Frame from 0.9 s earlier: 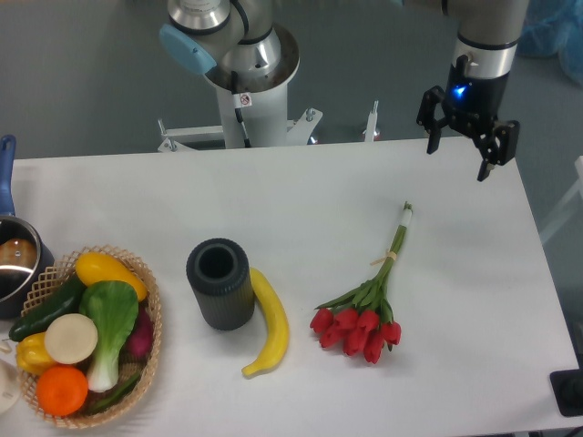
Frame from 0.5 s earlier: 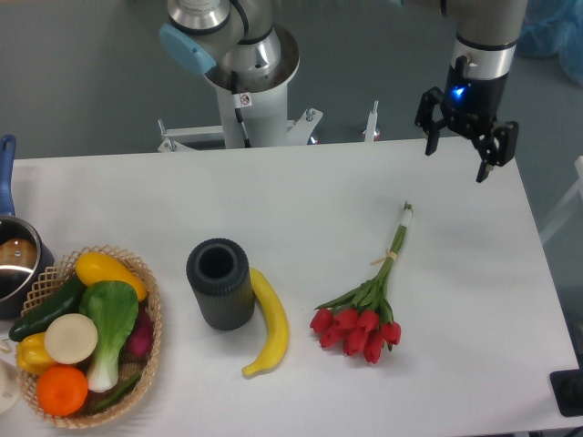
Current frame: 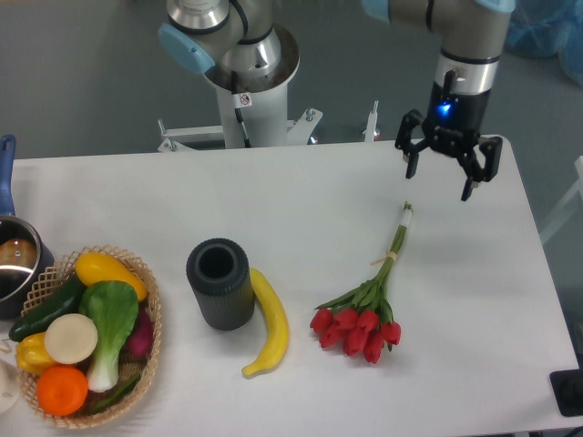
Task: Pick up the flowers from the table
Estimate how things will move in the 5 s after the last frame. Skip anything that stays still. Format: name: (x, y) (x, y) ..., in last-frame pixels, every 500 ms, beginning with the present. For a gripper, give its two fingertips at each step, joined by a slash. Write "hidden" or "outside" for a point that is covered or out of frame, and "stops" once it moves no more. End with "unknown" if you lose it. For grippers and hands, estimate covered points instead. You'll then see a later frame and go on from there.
bouquet of red tulips: (366, 307) (366, 307) (366, 307) (366, 307) (366, 307) (366, 307) (367, 307) (368, 308) (371, 309) (378, 310) (376, 300)
gripper: (464, 197)/(413, 177) (450, 215)/(396, 198) (432, 244)/(380, 225) (424, 273)/(377, 252) (405, 297)/(361, 273) (405, 302)/(362, 279) (399, 309)/(357, 285) (389, 307)/(362, 291) (386, 306)/(364, 293) (395, 306)/(374, 294) (397, 294)/(372, 282)

